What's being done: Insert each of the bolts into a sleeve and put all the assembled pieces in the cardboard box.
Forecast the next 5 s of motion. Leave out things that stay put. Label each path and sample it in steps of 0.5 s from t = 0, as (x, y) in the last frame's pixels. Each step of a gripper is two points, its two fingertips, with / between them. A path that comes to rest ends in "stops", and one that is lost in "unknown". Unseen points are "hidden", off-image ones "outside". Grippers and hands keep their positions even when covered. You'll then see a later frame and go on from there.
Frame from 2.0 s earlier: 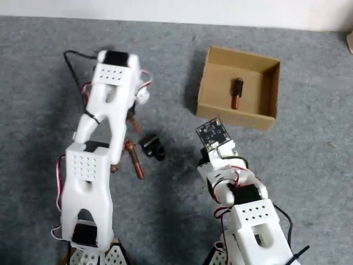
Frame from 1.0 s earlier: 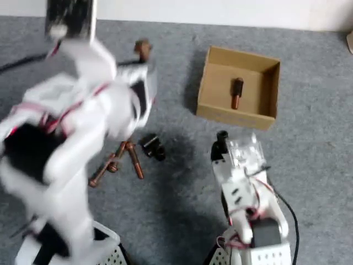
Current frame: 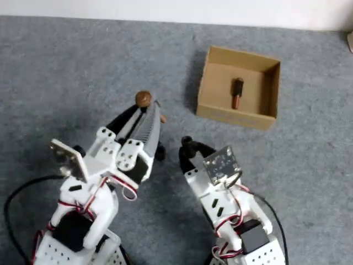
copper bolt: (152, 108) (154, 111) (162, 119) (174, 129) (172, 128) (167, 123) (174, 130) (173, 132) (174, 133) (175, 134) (178, 137)
black sleeve: (189, 146) (189, 147) (187, 150) (184, 153) (186, 151) (189, 146) (186, 149) (184, 152) (183, 155) (185, 153) (186, 153)
left gripper: (141, 104)/(157, 101) (144, 107)/(159, 105) (152, 114)/(166, 112) (165, 123)/(178, 122) (162, 121)/(175, 120) (156, 117)/(169, 115) (164, 123)/(176, 121) (164, 124)/(176, 123) (164, 125)/(177, 124) (166, 127)/(178, 126) (169, 131)/(181, 130)
right gripper: (183, 148)/(195, 142) (182, 149)/(195, 143) (180, 151)/(193, 145) (177, 155)/(190, 148) (179, 152)/(192, 146) (182, 147)/(195, 142) (179, 150)/(191, 144) (177, 153)/(189, 147) (175, 156)/(187, 149) (177, 154)/(190, 147) (178, 155)/(191, 147)

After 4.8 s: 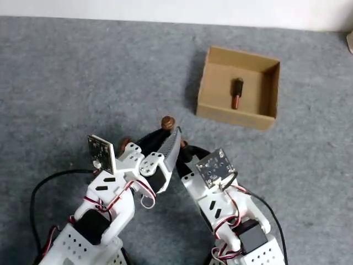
copper bolt: (176, 135) (180, 141) (182, 148) (184, 152) (190, 154) (194, 152) (219, 132) (240, 104) hidden hidden hidden
black sleeve: (186, 152) (185, 155) (184, 155) (183, 151) (189, 151) (193, 151) (219, 132) hidden hidden hidden hidden
cardboard box: (239, 88) (239, 88) (239, 88) (239, 88) (239, 88) (239, 88) (239, 88) (239, 88) (239, 88) (243, 89) (246, 90)
left gripper: (167, 129)/(179, 128) (172, 134)/(183, 134) (174, 139)/(195, 143) (174, 140)/(206, 147) (170, 136)/(197, 141) (148, 122)/(159, 121) (128, 113)/(133, 111) (120, 111)/(125, 108) (120, 110)/(125, 107) (120, 110)/(125, 107) (114, 109)/(119, 106)
right gripper: (179, 153)/(191, 146) (178, 157)/(190, 149) (177, 158)/(189, 150) (178, 156)/(190, 149) (183, 154)/(195, 148) (186, 151)/(199, 145) (211, 132)/(224, 128) (235, 101)/(247, 100) (249, 95)/(260, 95) (255, 99)/(272, 100) (247, 89)/(267, 89)

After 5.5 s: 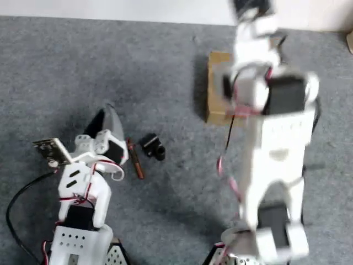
black sleeve: (160, 153) hidden hidden (160, 153) (160, 153) hidden hidden hidden (141, 157) stops
left gripper: (104, 108)/(109, 103) (92, 105)/(98, 101) (85, 103)/(91, 100) stops
right gripper: (231, 75)/(252, 71) (191, 144)/(215, 124) (159, 184)/(186, 153) (155, 176)/(185, 148) (156, 170)/(187, 145) (146, 166)/(177, 141) (142, 158)/(163, 141) (146, 163)/(159, 151) (154, 174)/(165, 164) (168, 185)/(177, 174) (184, 196)/(192, 185)

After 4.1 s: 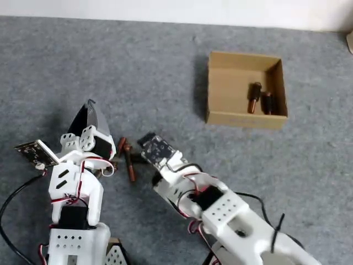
left gripper: (85, 103)/(91, 100) (85, 103)/(91, 100) (85, 103)/(91, 100) (85, 103)/(91, 100) (85, 103)/(91, 100) (85, 103)/(91, 100) (85, 103)/(91, 100) (90, 112)/(97, 109) (98, 127)/(107, 124) (106, 141)/(116, 140) (109, 152)/(120, 151)
right gripper: (156, 177)/(166, 166) (171, 187)/(180, 177) (187, 198)/(195, 187) (192, 202)/(204, 185) (191, 201)/(210, 174) (191, 201)/(211, 171) (185, 186)/(198, 171) (187, 177)/(198, 169) (195, 172)/(206, 165) (203, 167)/(215, 162) (206, 165)/(218, 160)

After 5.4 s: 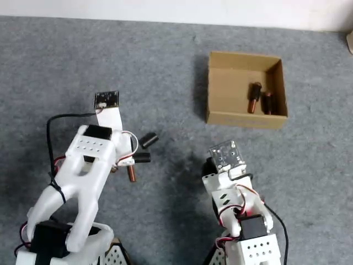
copper bolt: (117, 155) (117, 155) (117, 155) (117, 155) hidden hidden hidden (112, 179) (112, 183) (110, 194) (110, 200)
left gripper: (109, 158)/(121, 158) (106, 159)/(124, 159) (104, 160)/(128, 160) (101, 161)/(131, 160) (101, 161)/(120, 161) (100, 161)/(109, 161) (97, 152)/(106, 150) (95, 165)/(99, 169) (94, 174)/(95, 187) (98, 172)/(98, 185) (101, 175)/(103, 182)

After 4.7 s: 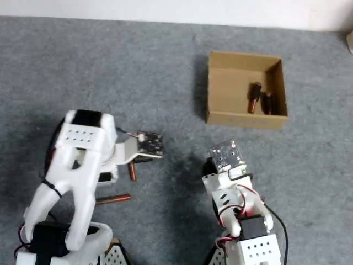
copper bolt: (110, 200) (110, 200) (110, 200) (110, 200) (112, 199) (116, 197) (120, 196) (117, 192) (122, 171) (133, 139) (143, 113)
left gripper: (101, 171)/(101, 183) (101, 178)/(105, 182) (101, 185)/(109, 181) (98, 196)/(106, 191) (101, 200)/(116, 192) (106, 203)/(131, 190) (111, 205)/(146, 188) (112, 198)/(129, 189) (118, 177)/(128, 173) (128, 147)/(138, 146) (138, 121)/(149, 122)

